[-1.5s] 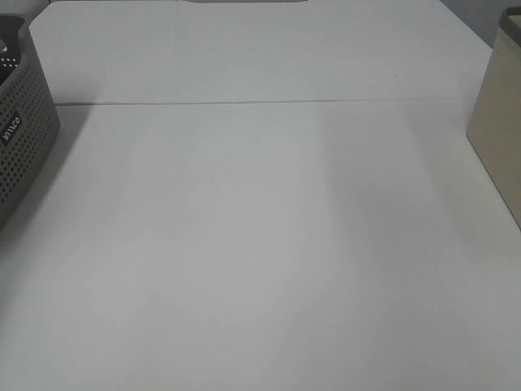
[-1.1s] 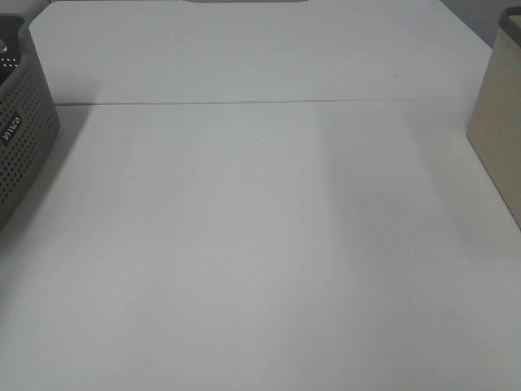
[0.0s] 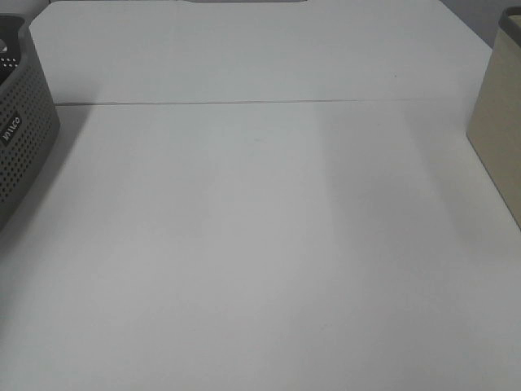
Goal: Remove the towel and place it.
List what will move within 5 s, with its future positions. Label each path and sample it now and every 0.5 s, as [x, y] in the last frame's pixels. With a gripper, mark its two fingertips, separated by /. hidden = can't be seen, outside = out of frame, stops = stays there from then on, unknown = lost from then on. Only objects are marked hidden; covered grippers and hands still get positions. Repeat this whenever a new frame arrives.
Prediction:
dark grey towel: hidden hidden hidden hidden [67, 62] [97, 74] [147, 77] [170, 84] [170, 85] [172, 85] [194, 73]
right gripper: outside outside outside outside outside [407, 134]/[442, 103] [310, 111]/[335, 82] [228, 133]/[261, 99] [235, 137]/[257, 113] [244, 136]/[254, 124] [289, 97]/[294, 91]

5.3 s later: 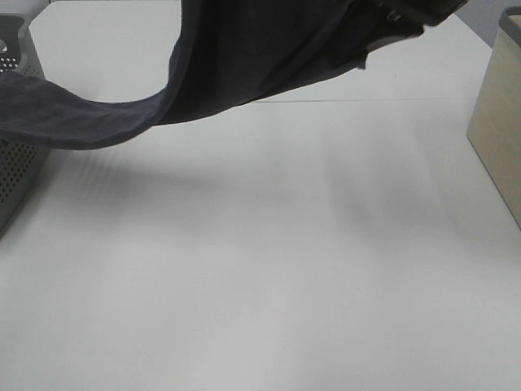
dark grey towel: [216, 62] [316, 86] [281, 83] [237, 77] [251, 69] [245, 62] [243, 61] [248, 68] [250, 68] [249, 67] [234, 71]

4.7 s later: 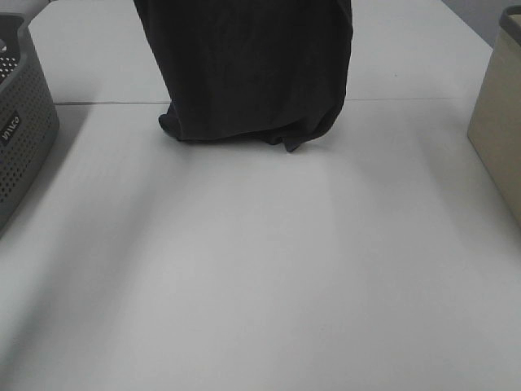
dark grey towel: [249, 67] [226, 73] [222, 106] [235, 161] [241, 212] [239, 239] [238, 267] [235, 280] stops
left gripper: outside outside outside [11, 161]/[5, 166] outside outside [3, 349]/[0, 355] [17, 381]/[7, 387] [37, 389]/[28, 389] [62, 389]/[49, 389] [85, 389]/[68, 389]
right gripper: outside outside outside [420, 115]/[428, 122] [443, 195]/[452, 205] [444, 261]/[453, 271] [444, 327]/[454, 337] [413, 374]/[424, 384] [409, 389]/[420, 389] [410, 389]/[423, 389] [412, 389]/[425, 389]

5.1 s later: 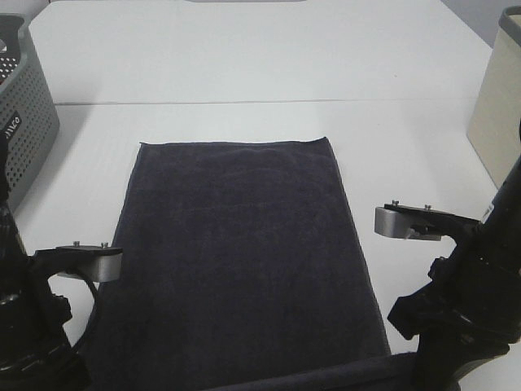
left gripper: [88, 389]/[70, 389] [127, 389]/[90, 389] [149, 389]/[98, 389] [148, 260]/[97, 256] [145, 150]/[94, 141] [147, 145]/[88, 137] [149, 128]/[86, 128] [157, 134]/[102, 141] [168, 149]/[120, 159] [174, 146]/[128, 159] [183, 149]/[146, 158]
right gripper: [413, 389]/[426, 389] [406, 389]/[437, 389] [391, 374]/[438, 368] [399, 233]/[447, 233] [409, 117]/[455, 123] [406, 118]/[471, 127] [393, 118]/[458, 128] [361, 122]/[412, 134] [331, 128]/[373, 142] [319, 134]/[358, 148] [305, 144]/[336, 153]

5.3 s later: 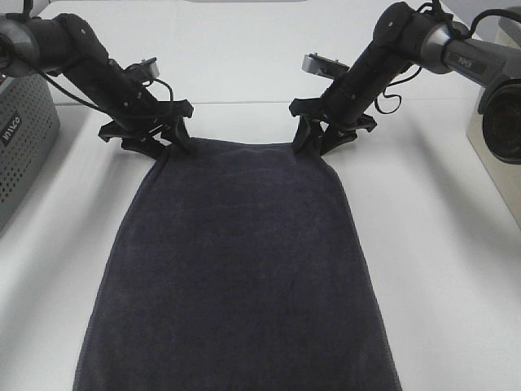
dark grey towel: [238, 278] [241, 278] [246, 269] [244, 257] [242, 248] [243, 247] [243, 250] [243, 252] [243, 256] stops
left gripper: [189, 152]/[161, 158] [180, 154]/[173, 157] [178, 122]/[174, 127] [186, 90]/[182, 96] [192, 70]/[189, 77] [192, 75]/[190, 83] [194, 86]/[191, 94] [194, 88]/[191, 95] [190, 83]/[178, 96] [192, 91]/[178, 104] [192, 82]/[173, 89]
right gripper: [296, 152]/[321, 155] [311, 150]/[316, 152] [318, 131]/[322, 136] [308, 97]/[312, 102] [298, 70]/[302, 76] [297, 67]/[301, 74] [296, 67]/[300, 73] [296, 75]/[300, 81] [299, 79]/[310, 91] [310, 94]/[328, 90] [317, 92]/[352, 86]

